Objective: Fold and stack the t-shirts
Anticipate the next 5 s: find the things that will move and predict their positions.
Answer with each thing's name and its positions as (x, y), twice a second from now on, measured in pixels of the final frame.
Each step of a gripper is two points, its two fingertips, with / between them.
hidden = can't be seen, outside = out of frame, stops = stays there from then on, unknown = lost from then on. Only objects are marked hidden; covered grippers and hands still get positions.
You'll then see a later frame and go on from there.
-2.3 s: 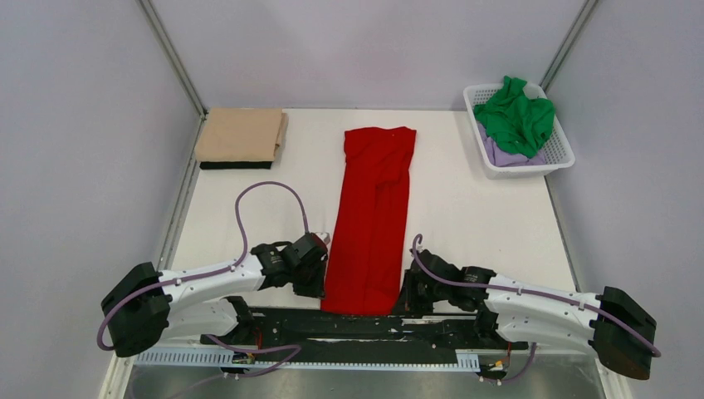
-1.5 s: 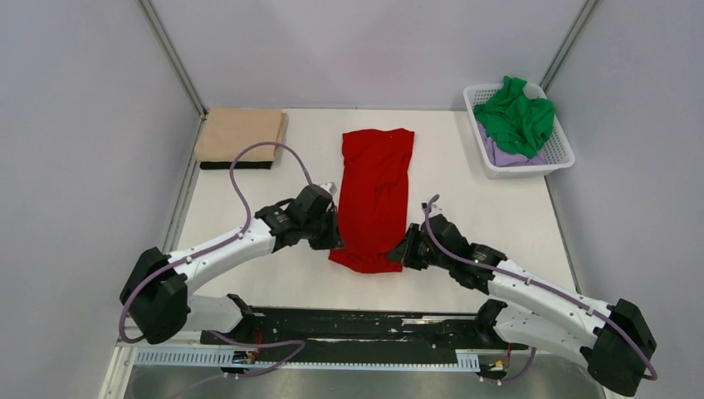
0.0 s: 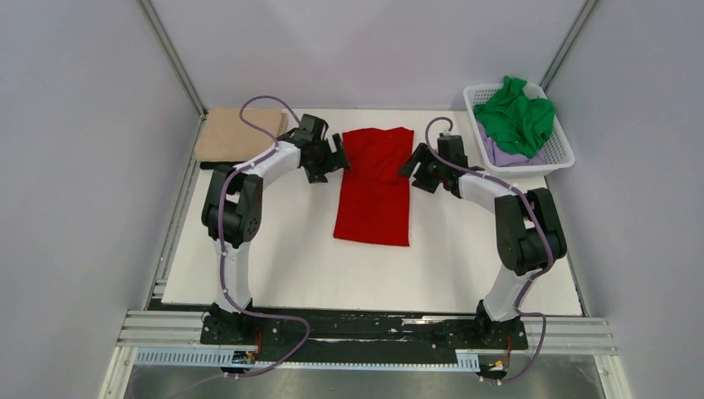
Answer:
red t-shirt: (375, 186) (375, 186) (375, 186) (375, 186) (375, 187) (372, 196) (365, 208) (365, 203) (365, 195) (361, 189) (359, 188)
robot's left gripper: (329, 180)/(352, 169) (314, 201)/(340, 192) (331, 233)/(345, 228) (338, 235)/(346, 232) (338, 240)/(342, 239) (333, 262)/(333, 262) (330, 239)/(330, 239) (325, 185)/(325, 185) (329, 165)/(329, 165) (316, 167)/(329, 162) (322, 158)/(346, 149)
robot's right gripper: (397, 172)/(411, 182) (398, 206)/(420, 218) (399, 235)/(415, 245) (398, 237)/(405, 242) (402, 243)/(405, 244) (402, 263)/(402, 263) (401, 245)/(401, 246) (405, 187)/(405, 187) (403, 169)/(404, 169) (395, 157)/(406, 165) (377, 154)/(394, 164)

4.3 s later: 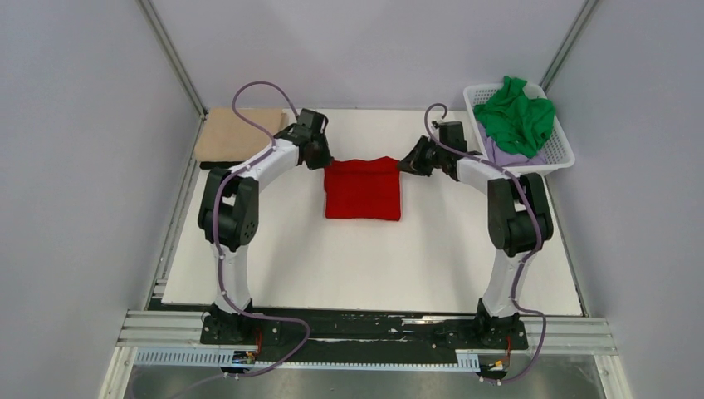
red t-shirt: (362, 190) (360, 188) (358, 186) (356, 203) (355, 220) (356, 223) (357, 224) (357, 224) (357, 224) (362, 222) (334, 190)
robot's left gripper: (328, 164)/(328, 164) (311, 159)/(335, 148) (331, 163)/(355, 153) (332, 168)/(354, 158) (322, 199)/(347, 191) (329, 237)/(351, 230) (327, 247)/(350, 239) (303, 234)/(330, 227) (307, 232)/(333, 224) (342, 221)/(342, 221) (314, 178)/(314, 178)
robot's right gripper: (399, 165)/(400, 166) (391, 150)/(410, 162) (369, 147)/(384, 160) (370, 153)/(384, 167) (377, 183)/(395, 195) (366, 227)/(384, 236) (373, 233)/(392, 245) (403, 212)/(423, 217) (420, 232)/(444, 241) (423, 244)/(450, 254) (427, 241)/(455, 252)

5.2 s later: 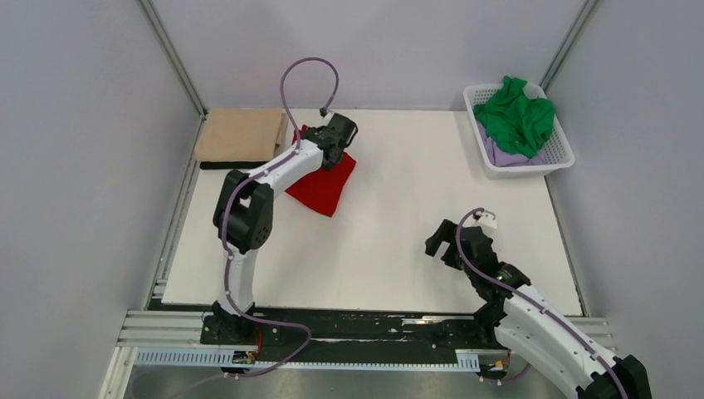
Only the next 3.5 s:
red t-shirt: (320, 175) (278, 136) (262, 117) (249, 131) (243, 133) stops
robot's left gripper: (298, 157)/(298, 157) (270, 116)/(270, 116) (259, 97)/(259, 97) (236, 111)/(236, 111) (224, 121)/(225, 121) (197, 125)/(223, 123) (217, 116)/(246, 106) (293, 213)/(322, 213)
robot's right gripper: (428, 242)/(456, 253) (429, 241)/(457, 253) (430, 241)/(458, 252) (432, 242)/(461, 254) (434, 237)/(463, 250) (435, 233)/(464, 246) (435, 222)/(464, 236) (433, 221)/(461, 235)

